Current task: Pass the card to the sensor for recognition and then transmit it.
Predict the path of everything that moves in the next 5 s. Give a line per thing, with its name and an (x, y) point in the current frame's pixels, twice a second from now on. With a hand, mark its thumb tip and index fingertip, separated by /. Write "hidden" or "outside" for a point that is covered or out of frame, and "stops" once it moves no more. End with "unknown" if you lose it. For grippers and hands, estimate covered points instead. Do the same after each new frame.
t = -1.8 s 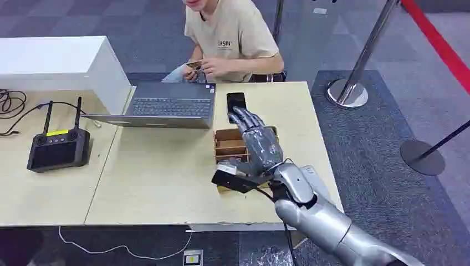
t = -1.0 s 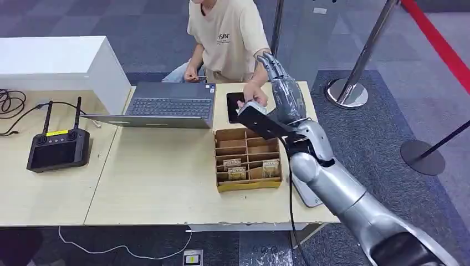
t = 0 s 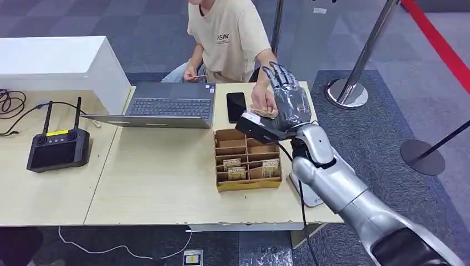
gold printed card: (264, 112) (265, 108) (266, 104) (291, 130) (330, 154) (330, 171) (321, 180) (319, 180) (318, 180) (305, 140) (292, 99)
robot hand: (257, 115)/(263, 68) (260, 110)/(262, 86) (262, 106)/(261, 100) (286, 129)/(289, 121) (327, 151)/(328, 146) (326, 170)/(330, 167) (320, 180)/(325, 174) (319, 180)/(325, 175) (318, 180)/(324, 174) (304, 140)/(307, 133) (290, 100)/(291, 92)
human hand on the left: (196, 76)/(192, 80) (195, 77)/(192, 81) (194, 77)/(191, 81) (192, 74)/(190, 79) (197, 76)/(193, 81) (185, 73)/(181, 79) (192, 75)/(190, 80) (184, 76)/(181, 81) (191, 76)/(188, 82) stops
human hand on the right: (264, 109)/(257, 111) (248, 92)/(240, 96) (206, 62)/(202, 61) (201, 72)/(198, 76) (202, 74)/(198, 79) (198, 73)/(195, 76) (203, 76)/(199, 80) stops

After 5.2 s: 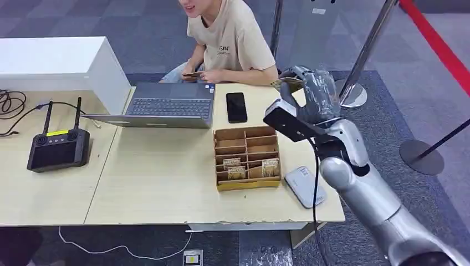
gold printed card: (286, 83) (276, 76) hidden hidden hidden hidden (234, 87) (153, 54) (132, 42) (178, 64) (184, 72)
robot hand: (284, 85)/(284, 76) (271, 81)/(269, 74) (268, 84)/(265, 78) (270, 86)/(266, 81) (270, 87)/(267, 82) (262, 100)/(266, 76) (254, 112)/(265, 70) (249, 141)/(260, 90) (239, 157)/(249, 101) (226, 168)/(234, 110) (221, 174)/(225, 117)
human hand on the right: (203, 73)/(200, 76) (201, 71)/(197, 75) (202, 69)/(200, 74) (246, 77)/(240, 81) (269, 94)/(267, 101) (254, 90)/(250, 94) (239, 86)/(233, 87) (162, 56)/(158, 59) (141, 43)/(137, 45) (185, 63)/(181, 67) (189, 70)/(185, 74)

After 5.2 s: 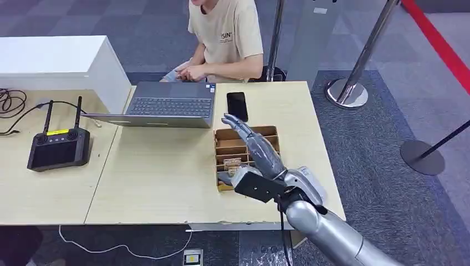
gold printed card: (181, 73) (189, 72) (193, 70) hidden hidden hidden hidden hidden hidden hidden hidden
robot hand: (219, 176)/(222, 120) (224, 165)/(222, 145) (225, 165)/(223, 156) (225, 165)/(224, 156) (227, 163)/(226, 155) (229, 162)/(229, 153) (230, 162)/(231, 151) (230, 162)/(233, 148) (231, 162)/(235, 150) (235, 162)/(238, 155) (238, 163)/(239, 157)
human hand on the left: (184, 71)/(181, 77) (191, 70)/(188, 75) (194, 68)/(192, 74) (191, 52)/(188, 54) (185, 25)/(179, 21) (184, 16)/(178, 8) (188, 18)/(180, 10) (190, 20)/(182, 12) stops
human hand on the right: (186, 71)/(181, 75) (194, 73)/(191, 76) stops

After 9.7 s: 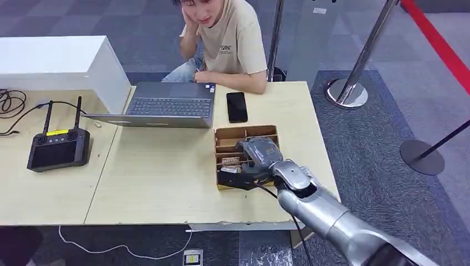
robot hand: (242, 162)/(236, 148) (240, 158)/(234, 141) (237, 154)/(232, 142) (235, 154)/(231, 144) (234, 160)/(231, 150) (234, 162)/(231, 153) stops

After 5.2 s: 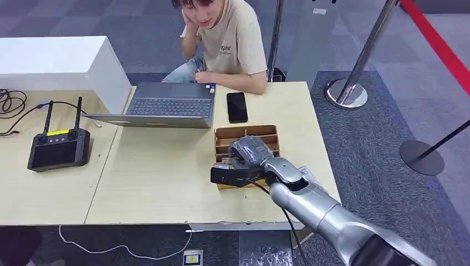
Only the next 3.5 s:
gold printed card: (231, 162) (231, 161) (234, 146) (239, 129) (233, 99) (224, 80) (218, 87) (220, 89)
robot hand: (233, 161)/(231, 156) (234, 159)/(231, 154) (236, 146)/(235, 139) (243, 130)/(242, 123) (236, 101)/(236, 93) (224, 87)/(221, 77) (221, 93)/(217, 85) (222, 96)/(217, 88)
human hand on the left: (191, 20)/(183, 11) (191, 20)/(183, 11) (181, 10)/(175, 4) (192, 68)/(188, 73) (188, 73)/(184, 79) (193, 75)/(187, 79) stops
human hand on the right: (197, 73)/(194, 78) (197, 73)/(194, 78) (197, 73)/(194, 78) (192, 71)/(189, 76) (201, 68)/(195, 75) (220, 87)/(214, 94) (216, 83)/(213, 93) (218, 86)/(216, 96)

